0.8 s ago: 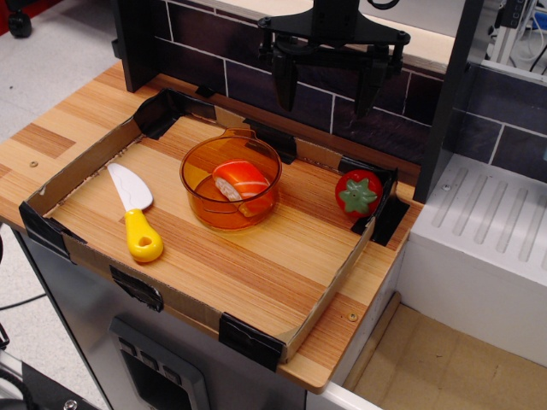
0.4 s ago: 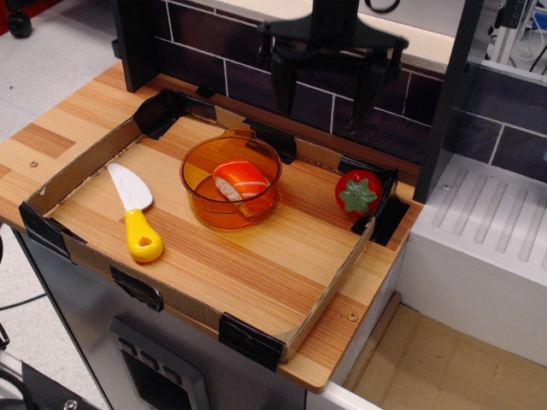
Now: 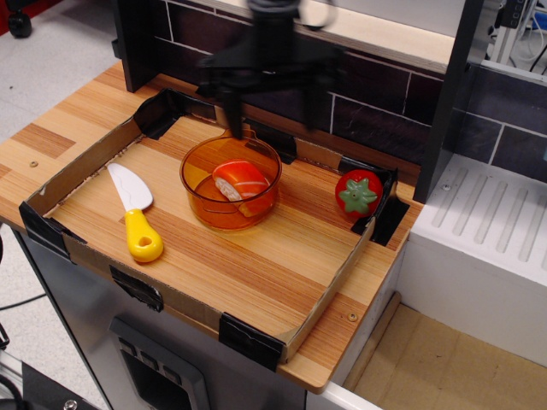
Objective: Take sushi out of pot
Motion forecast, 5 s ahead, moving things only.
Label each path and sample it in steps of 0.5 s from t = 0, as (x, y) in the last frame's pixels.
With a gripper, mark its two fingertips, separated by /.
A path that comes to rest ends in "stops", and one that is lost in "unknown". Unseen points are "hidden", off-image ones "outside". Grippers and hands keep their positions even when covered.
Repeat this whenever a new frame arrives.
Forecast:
salmon sushi: (244, 187) (244, 187) (244, 187) (244, 187) (244, 187) (247, 188) (259, 186) (272, 184) (281, 227) (278, 258) (268, 272)
black robot gripper: (236, 136)/(312, 131) (226, 153)/(290, 135) (220, 169)/(274, 143) (217, 182)/(269, 155) (215, 196)/(267, 168) (221, 201)/(264, 179) (234, 196)/(278, 175) (246, 191)/(292, 172) (253, 235)/(304, 220) (246, 267)/(307, 257) (229, 284)/(303, 276)

